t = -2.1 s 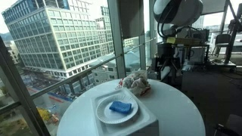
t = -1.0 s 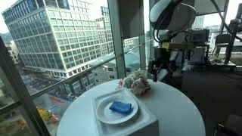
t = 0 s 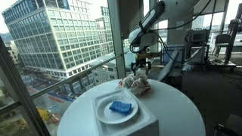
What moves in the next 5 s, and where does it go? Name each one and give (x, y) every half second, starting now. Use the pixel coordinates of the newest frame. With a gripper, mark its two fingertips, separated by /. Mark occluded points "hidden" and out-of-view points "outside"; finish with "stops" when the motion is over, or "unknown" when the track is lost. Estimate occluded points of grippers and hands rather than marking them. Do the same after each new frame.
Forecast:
pink patterned cloth: (139, 83) (139, 83) (139, 83) (142, 82) (145, 80) (150, 78) (170, 80) (170, 92) (170, 98) (171, 100) (171, 100)
white cloth: (132, 83) (132, 83) (132, 83) (132, 83) (133, 84) (134, 85) (141, 89) (144, 90) (145, 91) stops
gripper: (147, 75)/(136, 76) (145, 81)/(135, 82) (141, 83)/(135, 83) (140, 84)/(139, 85) (142, 78)/(141, 78) (151, 68)/(150, 68) (172, 68)/(170, 68) (172, 80)/(170, 80) (172, 89)/(166, 89) (164, 83)/(153, 83) (151, 80)/(141, 79)

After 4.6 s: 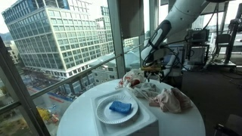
white cloth: (146, 91) (146, 91) (146, 91) (146, 91) (146, 91) (146, 91) (146, 91) (147, 90) (148, 86) (150, 89) (156, 100)
gripper: (161, 82)/(150, 82) (148, 80)/(139, 78) (145, 82)/(136, 81) (146, 83)/(137, 82) (148, 85)/(139, 85) (145, 87)/(140, 86) (144, 87)/(143, 87) (146, 84)/(144, 84) (147, 74)/(146, 74) (155, 71)/(154, 71) (159, 84)/(158, 85)

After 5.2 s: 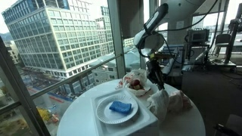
pink patterned cloth: (174, 102) (174, 102) (174, 102) (174, 102) (174, 102) (174, 102) (175, 103) (175, 103) (174, 98) (167, 89) (163, 85)
white cloth: (159, 106) (163, 116) (163, 116) (163, 116) (163, 116) (163, 116) (163, 116) (164, 115) (166, 112) (168, 105) (169, 102)
gripper: (164, 90)/(162, 90) (175, 91)/(165, 91) (175, 93)/(161, 94) (178, 97)/(165, 97) (182, 93)/(169, 92) (182, 93)/(169, 92) (181, 97)/(172, 96) (181, 96)/(179, 96) (176, 86)/(175, 86) (167, 78)/(167, 78) (165, 67)/(164, 67)

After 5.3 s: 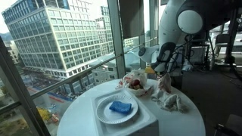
gripper: (163, 69)/(163, 69) (166, 73)/(161, 73) (162, 71)/(152, 71) (156, 77)/(145, 77) (159, 88)/(147, 88) (166, 89)/(154, 92) (167, 92)/(155, 94) (171, 100)/(160, 103) (175, 102)/(163, 105) (174, 103)/(163, 105) (171, 104)/(166, 105)

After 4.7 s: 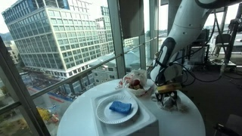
white cloth: (169, 101) (169, 102) (171, 108) (172, 113) (172, 116) (174, 114) (175, 112) stops
gripper: (173, 104)/(164, 105) (171, 105)/(168, 106) (173, 110)/(172, 110) (174, 116)/(173, 116) (174, 113)/(173, 113) (175, 104)/(174, 104) (175, 101)/(174, 100) (174, 102)/(172, 101) (182, 99)/(173, 96) (176, 97)/(162, 93) (174, 101)/(159, 98)

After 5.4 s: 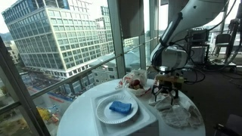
gripper: (172, 104)/(157, 102) (168, 106)/(155, 104) (169, 107)/(156, 105) (168, 108)/(160, 106) (164, 107)/(163, 107) (165, 98)/(164, 98) (167, 89)/(167, 89) (174, 85)/(174, 85) (179, 89)/(175, 87) (173, 93)/(163, 88) (166, 103)/(153, 98)

